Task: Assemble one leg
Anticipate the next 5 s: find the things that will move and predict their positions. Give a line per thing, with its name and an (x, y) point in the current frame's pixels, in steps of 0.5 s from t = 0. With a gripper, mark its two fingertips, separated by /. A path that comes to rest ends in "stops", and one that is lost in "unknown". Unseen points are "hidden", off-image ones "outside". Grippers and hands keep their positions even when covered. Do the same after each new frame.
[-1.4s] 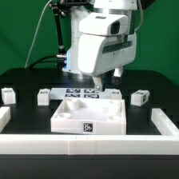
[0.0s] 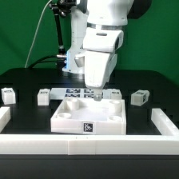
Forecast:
white square tabletop: (90, 116) (90, 116) (90, 116) (90, 116) (90, 117) (93, 119) (117, 123) (123, 124) stops
robot gripper: (98, 101)/(104, 92) (97, 103)/(102, 95) (95, 106)/(99, 98) (94, 109)/(96, 101) (95, 108)/(96, 103) (96, 107)/(97, 105) (114, 111)/(114, 109) (119, 114)/(118, 112) (120, 116)/(118, 110) (120, 110)/(118, 102) (118, 90)/(120, 83)

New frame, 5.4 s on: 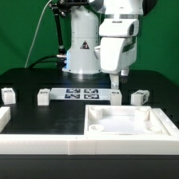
white table leg: (140, 98) (140, 98) (140, 98) (140, 98) (140, 98) (140, 98) (140, 98) (140, 98) (141, 98) (141, 98) (138, 89)
robot gripper: (115, 89)/(124, 83) (113, 89)/(130, 85) (111, 89)/(137, 88) (111, 89)/(142, 89) (115, 87)/(145, 89) (119, 86)/(148, 89) (121, 86)/(149, 91) (124, 89)/(149, 94) (129, 93)/(148, 97) (135, 97)/(147, 100) (132, 89)/(145, 91)

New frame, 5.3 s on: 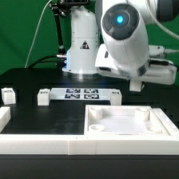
white table leg: (136, 84) (134, 76) (131, 83) (131, 82) (142, 81) (147, 77) (146, 82) (150, 89) (152, 96) (154, 102) (156, 108)
robot gripper: (130, 84)/(143, 86) (127, 76)/(141, 78) (124, 83)/(139, 84) (121, 80)/(141, 80) (131, 79)/(151, 77) (136, 76)/(157, 72) (135, 81)/(156, 78) (138, 88)/(160, 84) (139, 94)/(162, 91) (141, 100)/(164, 97) (142, 106)/(166, 103)

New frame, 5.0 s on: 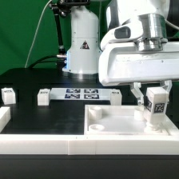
white table leg: (156, 108) (154, 111) stops
robot gripper: (142, 106)/(166, 103) (140, 110)/(164, 107) (137, 110)/(167, 108) (133, 110)/(170, 108) (134, 110)/(172, 107) (136, 110)/(173, 105) (140, 109)/(172, 104) (144, 108)/(168, 106) (143, 106)/(169, 108) (142, 105)/(168, 110) (138, 105)/(172, 112)

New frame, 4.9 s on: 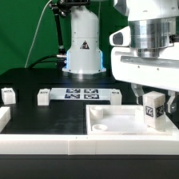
white table leg: (154, 112) (154, 112) (154, 112) (155, 112) (156, 112) (156, 113) (157, 113) stops
robot gripper: (139, 104)/(171, 113) (133, 109)/(176, 111) (137, 111)/(175, 108) (143, 111)/(172, 107) (144, 110)/(169, 109) (142, 108)/(166, 112) (145, 107)/(162, 114) (139, 108)/(173, 113) (139, 110)/(177, 110) (143, 111)/(176, 108) (145, 111)/(172, 109)

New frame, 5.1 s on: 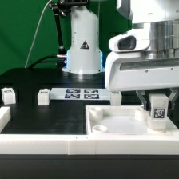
robot gripper: (146, 111)/(172, 110) (147, 109)/(170, 112) (148, 108)/(170, 114) (147, 107)/(174, 115) (140, 108)/(177, 114) (142, 110)/(176, 111) (146, 111)/(172, 110) (146, 109)/(169, 112) (145, 108)/(170, 114) (143, 107)/(175, 114) (141, 107)/(177, 115)

